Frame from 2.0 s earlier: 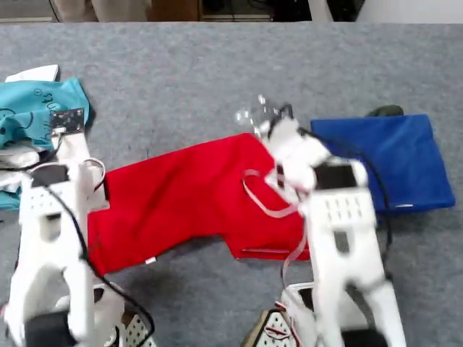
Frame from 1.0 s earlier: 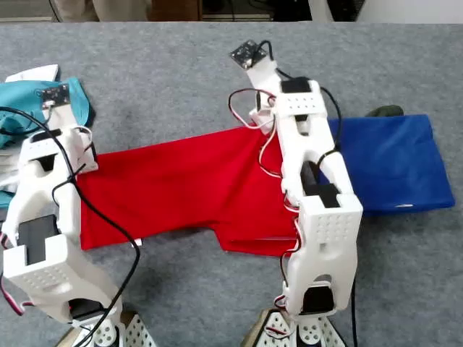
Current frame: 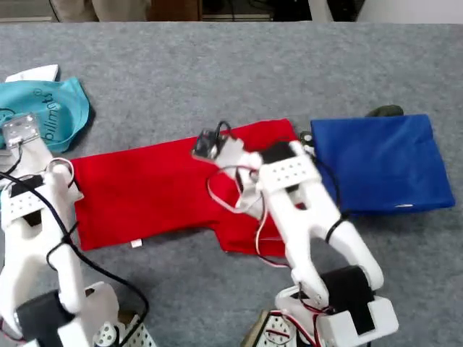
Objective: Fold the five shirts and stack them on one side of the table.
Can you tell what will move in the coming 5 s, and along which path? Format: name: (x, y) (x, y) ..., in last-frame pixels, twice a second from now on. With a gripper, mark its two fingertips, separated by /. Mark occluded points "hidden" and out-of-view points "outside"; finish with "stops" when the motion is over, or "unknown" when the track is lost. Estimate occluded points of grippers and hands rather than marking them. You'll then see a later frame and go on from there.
right gripper: (255, 213)/(268, 202) (254, 247)/(264, 234) (257, 251)/(266, 237) (259, 252)/(266, 239) (259, 250)/(263, 242) (257, 245)/(261, 240) (253, 225)/(257, 221) (249, 204)/(254, 201) (246, 188)/(252, 185) (248, 189)/(255, 185) (250, 190)/(259, 184)

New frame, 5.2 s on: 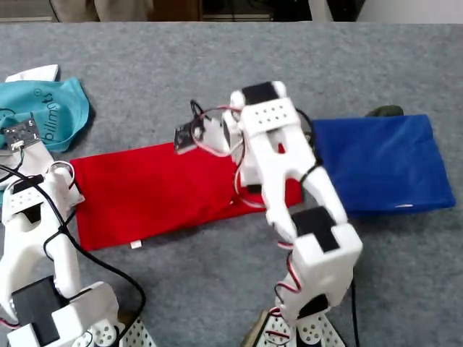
red shirt: (186, 184) (186, 184) (186, 184) (186, 184) (186, 184) (186, 184) (186, 184) (186, 184) (186, 184) (174, 186) (163, 187)
left gripper: (66, 192)/(56, 197) (66, 192)/(56, 197) (66, 192)/(56, 197) (66, 192)/(56, 197) (68, 193)/(57, 199) (79, 196)/(61, 206) (82, 195)/(65, 207) (89, 199)/(68, 211) (93, 204)/(75, 211) (75, 206)/(68, 207) (67, 199)/(62, 200)
right gripper: (251, 191)/(260, 184) (240, 188)/(249, 182) (229, 183)/(236, 178) (216, 188)/(222, 182) (229, 164)/(238, 157) (273, 155)/(286, 147) (279, 169)/(293, 159) (281, 173)/(295, 163) (283, 173)/(296, 163) (301, 171)/(315, 162) (326, 164)/(342, 158)

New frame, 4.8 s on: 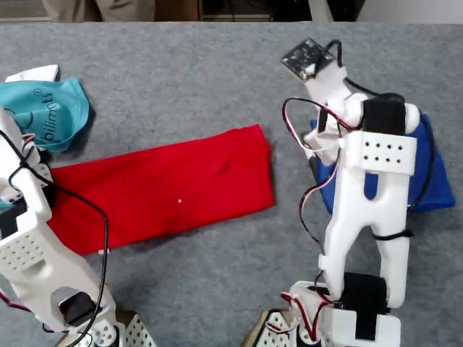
red shirt: (158, 189) (169, 185) (197, 180) (212, 178) (216, 177) stops
left gripper: (51, 208)/(46, 209) (93, 185)/(87, 187) (166, 150)/(161, 150) (230, 151)/(224, 150) (264, 154)/(256, 153) (226, 130)/(211, 130) (125, 111)/(109, 114) (75, 142)/(62, 148) (83, 155)/(71, 160) (91, 167)/(80, 173) (95, 174)/(85, 180)
right gripper: (326, 167)/(341, 159) (326, 160)/(343, 158) (338, 155)/(354, 155) (349, 156)/(365, 158) (349, 156)/(365, 158) (345, 151)/(362, 152) (307, 142)/(324, 138) (255, 141)/(269, 133) (249, 149)/(261, 143) (243, 157)/(252, 152) (247, 169)/(255, 166)

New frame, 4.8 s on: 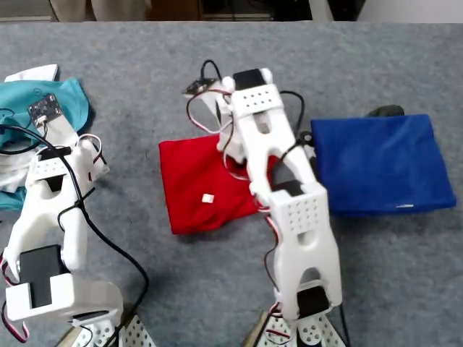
left gripper: (95, 174)/(85, 180) (95, 174)/(85, 180) (95, 174)/(85, 180) (95, 174)/(85, 180) (95, 174)/(85, 180) (97, 175)/(87, 180) (99, 176)/(89, 181) (147, 168)/(130, 173) (178, 160)/(159, 167) (172, 149)/(158, 153) (161, 150)/(156, 151)
right gripper: (239, 161)/(247, 158) (259, 181)/(266, 178) (242, 156)/(255, 150) (249, 167)/(259, 162) (255, 178)/(263, 175) (269, 184)/(277, 181) (284, 189)/(295, 184) (272, 203)/(283, 197) (272, 205)/(284, 199) (273, 163)/(287, 156) (269, 147)/(279, 142)

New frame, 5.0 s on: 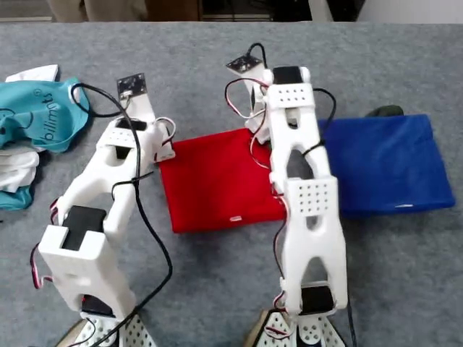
red shirt: (221, 179) (221, 179) (221, 179) (221, 179) (221, 179) (221, 179) (221, 178) (246, 167) (321, 155) (382, 153) (387, 173)
left gripper: (161, 150)/(156, 151) (155, 150)/(145, 153) (122, 163)/(107, 168) (118, 174)/(104, 178) (114, 184)/(101, 189) stops
right gripper: (269, 147)/(279, 142) (277, 137)/(285, 133) (293, 151)/(308, 146) (276, 174)/(293, 171) (259, 197)/(278, 195) (245, 194)/(264, 193) (252, 194)/(258, 193) (281, 175)/(287, 176) (354, 160)/(359, 162) (412, 158)/(417, 160) (416, 165)/(424, 170)

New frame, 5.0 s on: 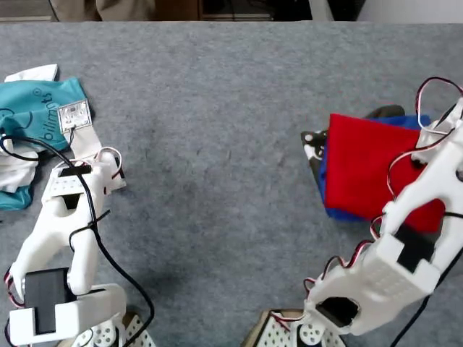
teal shirt with lettering: (36, 129) (36, 129) (36, 129) (36, 129) (37, 128) (37, 128) (36, 128) (27, 121) (24, 115) (48, 115) (103, 140)
white shirt: (22, 137) (22, 137) (22, 137) (22, 137) (22, 137) (22, 137) (22, 137) (27, 133) (30, 129) hidden (28, 134)
left gripper: (114, 184)/(101, 189) (76, 175)/(63, 181) (48, 168)/(35, 175) outside outside (18, 131)/(4, 146) (28, 132)/(20, 141) (17, 132)/(11, 139) (12, 127)/(7, 132) (30, 102)/(25, 107) (97, 121)/(82, 126)
right gripper: (416, 165)/(424, 170) (404, 163)/(417, 169) (382, 161)/(399, 168) (341, 161)/(358, 164) (334, 155)/(352, 157) (321, 152)/(338, 154) (288, 162)/(305, 162) (286, 160)/(303, 160) (285, 158)/(302, 158) (285, 154)/(302, 154) (290, 140)/(307, 138)

